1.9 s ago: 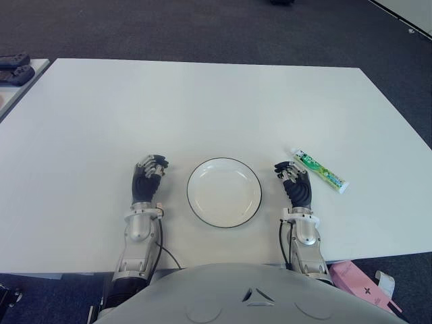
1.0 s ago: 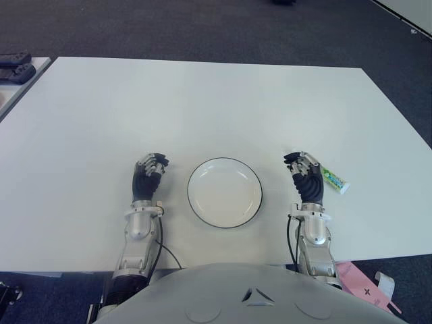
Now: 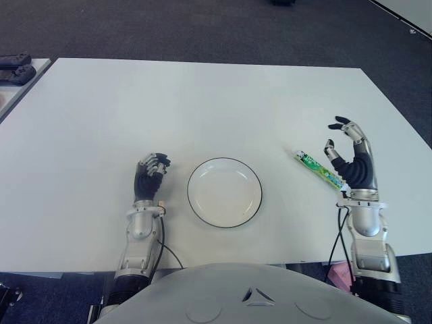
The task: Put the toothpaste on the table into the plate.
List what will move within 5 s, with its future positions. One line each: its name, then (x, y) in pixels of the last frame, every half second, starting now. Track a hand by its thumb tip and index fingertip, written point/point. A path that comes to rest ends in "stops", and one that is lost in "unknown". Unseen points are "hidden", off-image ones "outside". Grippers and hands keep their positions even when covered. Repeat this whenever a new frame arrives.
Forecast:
green toothpaste tube: (320, 171) (320, 171) (320, 171) (320, 171) (320, 170) (319, 168) (317, 165) (316, 160) (316, 155) (316, 154) (327, 149)
left robot hand: (162, 164)/(167, 156) (163, 166)/(167, 158) (163, 166)/(167, 158) (162, 166)/(167, 159) (162, 166)/(167, 159) (161, 168)/(166, 160) (161, 169)/(166, 160) (160, 169)/(165, 161) (158, 170)/(162, 162) stops
right robot hand: (330, 140)/(335, 117) (340, 139)/(349, 117) (340, 141)/(345, 125) (325, 153)/(329, 139) (320, 159)/(323, 146) (310, 172)/(312, 158) (307, 167)/(309, 154) (305, 159)/(308, 147) (304, 154)/(309, 142) (304, 152)/(310, 140) (318, 150)/(316, 142)

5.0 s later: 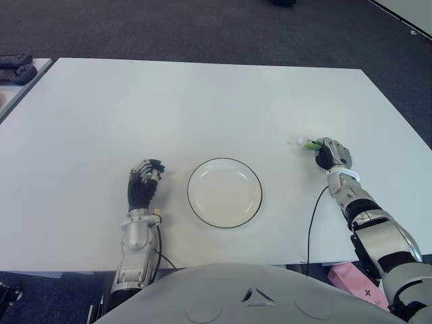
green toothpaste tube: (327, 149) (326, 150) (327, 151) (315, 151) (302, 134) (271, 136) (243, 148) (226, 169) (221, 182) (219, 188) (219, 188)
right robot hand: (318, 150)/(316, 142) (317, 151)/(315, 142) (316, 152)/(315, 143) (305, 151)/(302, 142) (292, 135)/(288, 124) (263, 139)/(256, 128) (237, 153)/(227, 142) (221, 175)/(211, 168) (217, 188)/(205, 181) (216, 195)/(202, 175) (219, 199)/(203, 155)

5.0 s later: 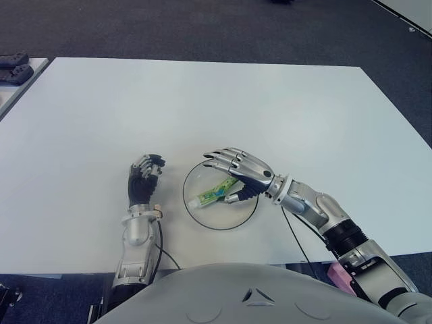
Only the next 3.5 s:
right robot hand: (219, 199)/(203, 155) (233, 179)/(226, 141) (248, 159)/(249, 128) (273, 156)/(268, 137) (292, 159)/(288, 149) (294, 158)/(289, 151) (292, 155)/(286, 148) (286, 159)/(281, 152)

